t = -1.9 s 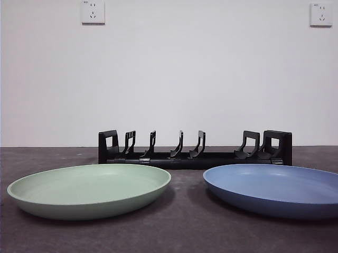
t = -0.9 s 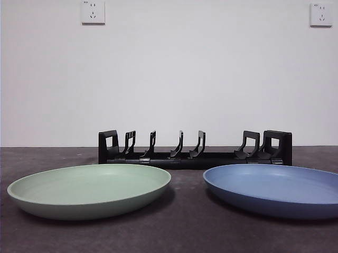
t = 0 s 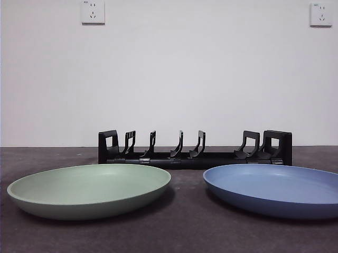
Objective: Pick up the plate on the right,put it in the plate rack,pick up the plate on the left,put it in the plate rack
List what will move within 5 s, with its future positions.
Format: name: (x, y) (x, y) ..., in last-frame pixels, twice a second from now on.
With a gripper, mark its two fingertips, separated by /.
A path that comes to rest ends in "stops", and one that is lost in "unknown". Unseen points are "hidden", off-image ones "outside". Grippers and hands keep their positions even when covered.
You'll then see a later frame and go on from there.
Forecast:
blue plate: (283, 190) (283, 190) (283, 190) (283, 190) (283, 190) (278, 189) (266, 149) (251, 67) (218, 33) (213, 30) (198, 30)
left gripper: outside outside (46, 5)/(49, 2) (63, 18)/(66, 14) (68, 18)/(71, 13) (76, 16)/(79, 12) (90, 26)/(100, 21) (128, 46)/(135, 20) (143, 47)/(148, 26) (143, 43)/(147, 27) (142, 44)/(145, 31)
right gripper: outside outside (315, 91)/(337, 97) (311, 149)/(337, 153) (317, 169)/(337, 172) (322, 181)/(337, 184) (319, 141)/(331, 144) (305, 59)/(315, 62) (277, 23)/(286, 28) (274, 14)/(287, 21) (255, 6)/(275, 25)

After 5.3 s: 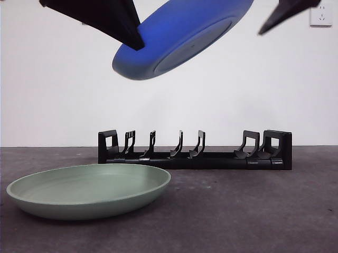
blue plate: (184, 32) (181, 13) (150, 19) (144, 71) (144, 100) (142, 114) (143, 118) stops
left gripper: (141, 48)/(143, 36) (180, 1)/(178, 0) outside (147, 54)/(146, 50) (147, 85)/(146, 82) (143, 104)/(143, 100) (137, 109)/(141, 106) (130, 105)/(140, 103) outside outside outside
right gripper: (235, 3)/(260, 34) outside outside (237, 6)/(272, 32) (224, 19)/(261, 47) (222, 24)/(259, 50) (222, 25)/(260, 51) (222, 24)/(260, 51) (213, 34)/(249, 58) (192, 71)/(228, 91) (159, 151)/(195, 165)

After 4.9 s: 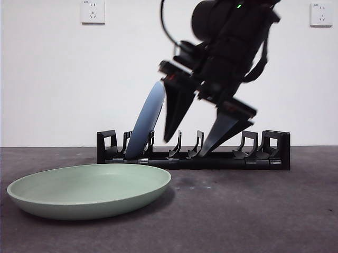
green plate: (89, 191) (89, 191) (83, 191) (101, 185) (206, 100) (235, 56) (233, 51) (223, 55) (230, 40) (202, 50) (194, 94)
left gripper: outside outside outside outside (138, 14)/(161, 4) (162, 70)/(178, 40) (178, 70)/(184, 45) (197, 57)/(197, 40) (233, 17)/(227, 9) (213, 29)/(209, 24) (206, 83)/(203, 78)
right gripper: (166, 141)/(201, 156) (141, 175)/(180, 185) (148, 181)/(167, 182) (173, 168)/(183, 165) (262, 89)/(272, 85) (290, 54)/(299, 55) (294, 53)/(305, 55) (275, 42)/(288, 65) outside outside outside

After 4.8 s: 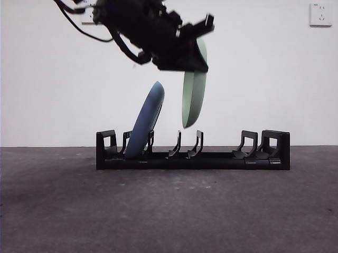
green plate: (194, 83) (193, 108) (195, 119) stops
left gripper: (206, 70)/(203, 65) (205, 98)/(203, 93) (199, 112)/(208, 109) (194, 89)/(211, 85) outside outside outside outside outside outside outside

